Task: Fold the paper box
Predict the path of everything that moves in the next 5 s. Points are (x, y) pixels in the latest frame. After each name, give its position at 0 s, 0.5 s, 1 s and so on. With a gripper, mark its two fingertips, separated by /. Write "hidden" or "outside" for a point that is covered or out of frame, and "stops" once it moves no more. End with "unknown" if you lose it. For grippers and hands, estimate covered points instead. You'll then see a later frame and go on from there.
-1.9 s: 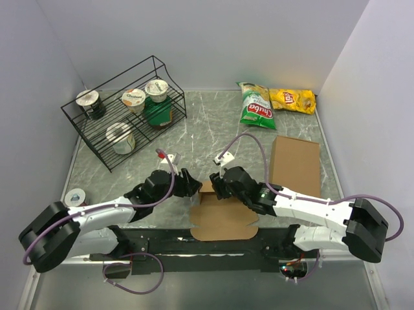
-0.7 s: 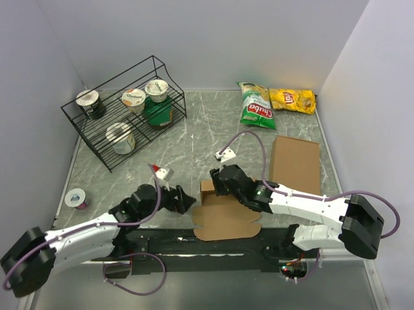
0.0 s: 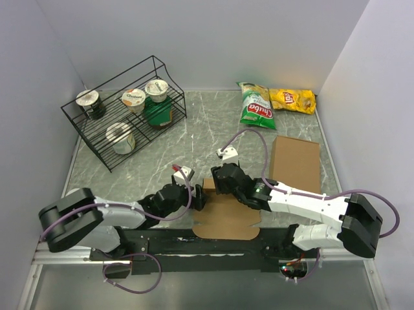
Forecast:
unfolded brown cardboard box: (227, 211) (222, 209) (211, 193) (202, 182) (201, 184) stops
robot's left gripper: (194, 188)/(209, 195) (201, 185)/(206, 187) (187, 171)/(188, 172) (173, 164)/(174, 164) (173, 167)/(174, 167) stops
robot's right gripper: (216, 181)/(227, 176) (213, 179)/(231, 173) (216, 156)/(235, 155) (216, 149)/(231, 153) (211, 156)/(224, 160) (212, 158)/(225, 163) (212, 158)/(226, 163) (216, 164)/(233, 167) (220, 162)/(236, 167) (220, 153)/(233, 157) (218, 151)/(232, 155)

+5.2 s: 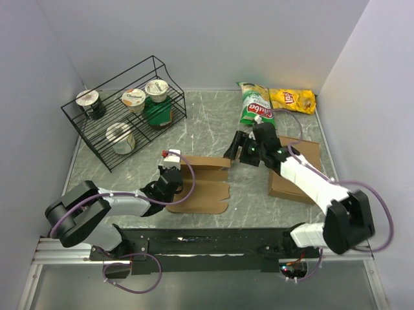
robot's left gripper: (175, 167)/(176, 167) (175, 167)/(175, 167) (175, 167)/(175, 167) (174, 167)/(175, 167) (174, 167)/(175, 167) (173, 167)/(174, 168) (174, 167)/(175, 167) (174, 167)/(174, 167) (169, 165)/(169, 165) stops
robot's right gripper: (225, 155)/(240, 160) (217, 157)/(230, 163) (211, 162)/(226, 166) (208, 161)/(221, 165) (210, 160)/(216, 163) (208, 158)/(217, 163) (227, 171)/(236, 175) (224, 173)/(232, 176) (223, 172)/(232, 175) (216, 168)/(225, 171) (214, 169)/(219, 170)

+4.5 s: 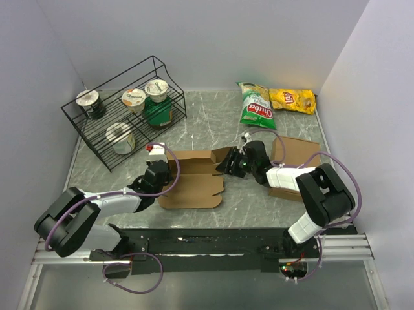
robot's right gripper: (216, 168)/(225, 171) (214, 169)/(219, 170) (212, 170)/(213, 170) (212, 173)/(226, 173) (228, 152)/(246, 149) (223, 156)/(233, 148) (223, 166)/(229, 162) (219, 171)/(224, 170) (221, 171)/(236, 168) (241, 170)/(248, 172) (230, 182)/(233, 183)

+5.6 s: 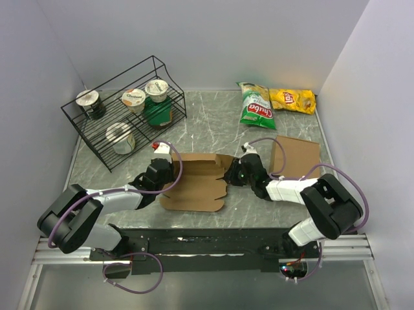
robot's right gripper: (223, 176)/(226, 177) (219, 173)/(222, 173) (215, 176)/(219, 177) (228, 171)/(243, 171) (241, 142)/(252, 143) (227, 171)/(235, 174) (217, 170)/(226, 175) (213, 172)/(224, 173) (209, 175)/(220, 171) (205, 177)/(217, 169) (208, 178)/(221, 170)

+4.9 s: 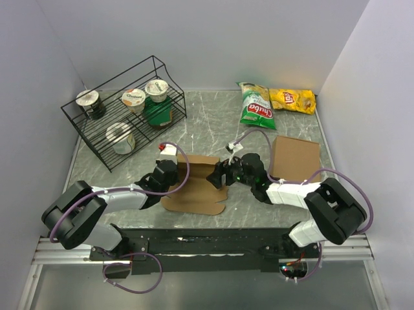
robot's right gripper: (207, 177)/(219, 170) (213, 178)/(228, 173) (228, 179)/(240, 177) (235, 173)/(235, 173) (230, 167)/(237, 168) (237, 149)/(253, 149) (225, 164)/(237, 162) (217, 175)/(231, 171) (211, 172)/(226, 166) (210, 167)/(224, 161) (217, 162)/(222, 161)

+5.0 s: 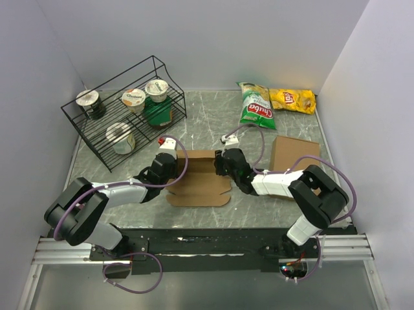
robot's right gripper: (216, 163)/(222, 161) (221, 156)/(223, 156) (224, 156)/(225, 156) (226, 157)/(228, 157) (225, 160)/(242, 160) (223, 168)/(242, 165) (237, 155)/(251, 155) (232, 153)/(245, 156) (217, 162)/(230, 162) (211, 167)/(222, 164) (212, 162)/(219, 160)

